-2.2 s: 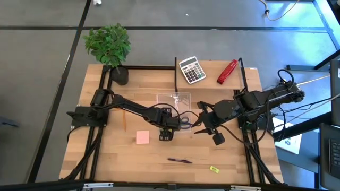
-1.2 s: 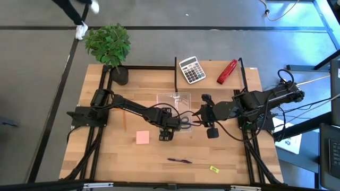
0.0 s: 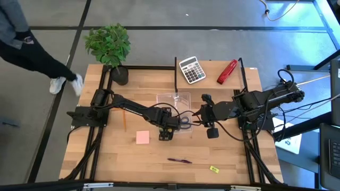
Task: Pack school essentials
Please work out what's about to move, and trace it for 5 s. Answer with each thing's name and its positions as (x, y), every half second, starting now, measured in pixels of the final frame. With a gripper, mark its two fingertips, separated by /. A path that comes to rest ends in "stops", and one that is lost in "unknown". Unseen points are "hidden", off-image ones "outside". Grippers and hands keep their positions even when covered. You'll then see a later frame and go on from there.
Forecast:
robot's left gripper: (170, 120)/(169, 132) (170, 119)/(169, 132) (164, 120)/(164, 134) (149, 134)/(150, 150) (142, 140)/(144, 155) (140, 142)/(143, 157) (141, 141)/(143, 156) stops
robot's right gripper: (193, 122)/(192, 116) (193, 122)/(192, 116) (193, 122)/(192, 116) (193, 122)/(192, 116) (192, 124)/(191, 118) (199, 154)/(196, 148) (199, 165)/(197, 160) (194, 164)/(193, 156) (186, 165)/(186, 158) (183, 162)/(183, 156) (181, 164)/(182, 157)

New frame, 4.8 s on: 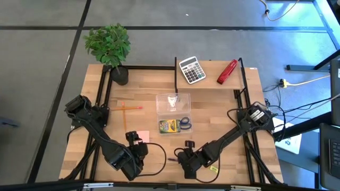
dark purple pen: (180, 160) (180, 160) (180, 160) (180, 160) (180, 160) (180, 159) (178, 152) hidden (173, 121) (173, 119) (173, 118)
robot's right gripper: (182, 164)/(182, 157) (181, 163)/(182, 157) (181, 160)/(181, 157) (181, 160)/(181, 158) (180, 160)/(180, 159) (180, 160)/(180, 158) (177, 152)/(177, 151) (178, 135)/(178, 133) (174, 122)/(174, 120) stops

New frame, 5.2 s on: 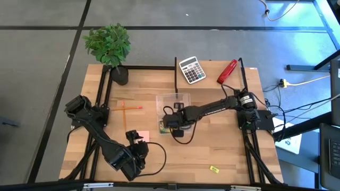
robot's left gripper: (143, 138)/(147, 153) (143, 138)/(147, 153) (139, 135)/(144, 150) (127, 125)/(137, 137) (129, 112)/(138, 124) (132, 129)/(143, 136) (132, 138)/(145, 142) (133, 140)/(146, 144) (135, 140)/(148, 144) (141, 141)/(153, 145) (137, 138)/(150, 141)
robot's right gripper: (174, 120)/(174, 119) (174, 119)/(174, 117) (176, 124)/(176, 121) (179, 138)/(179, 135) (190, 130)/(191, 127) (194, 140)/(193, 137) (194, 145)/(193, 142) (191, 139)/(190, 135) (190, 136)/(189, 133) stops

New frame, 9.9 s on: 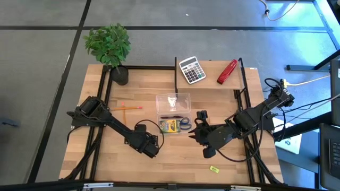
pink sticky note pad: hidden hidden hidden hidden hidden (144, 138) (146, 135) (156, 127) (161, 124) (164, 124) (165, 125)
robot's left gripper: (137, 139)/(150, 140) (136, 139)/(149, 140) (137, 139)/(150, 140) (137, 139)/(148, 140) (138, 139)/(149, 141) (139, 138)/(149, 142) (140, 135)/(150, 140) (151, 125)/(158, 134) (162, 118)/(165, 128) (164, 118)/(166, 129) (165, 119)/(166, 130)

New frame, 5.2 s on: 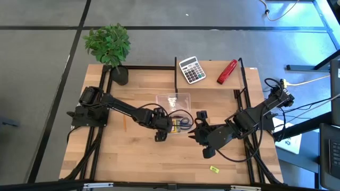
robot's left gripper: (165, 120)/(166, 131) (165, 121)/(165, 132) (165, 120)/(166, 132) (166, 120)/(166, 133) (157, 114)/(160, 128) (138, 107)/(144, 120) (127, 102)/(134, 113) (123, 103)/(129, 114) (126, 99)/(131, 111) stops

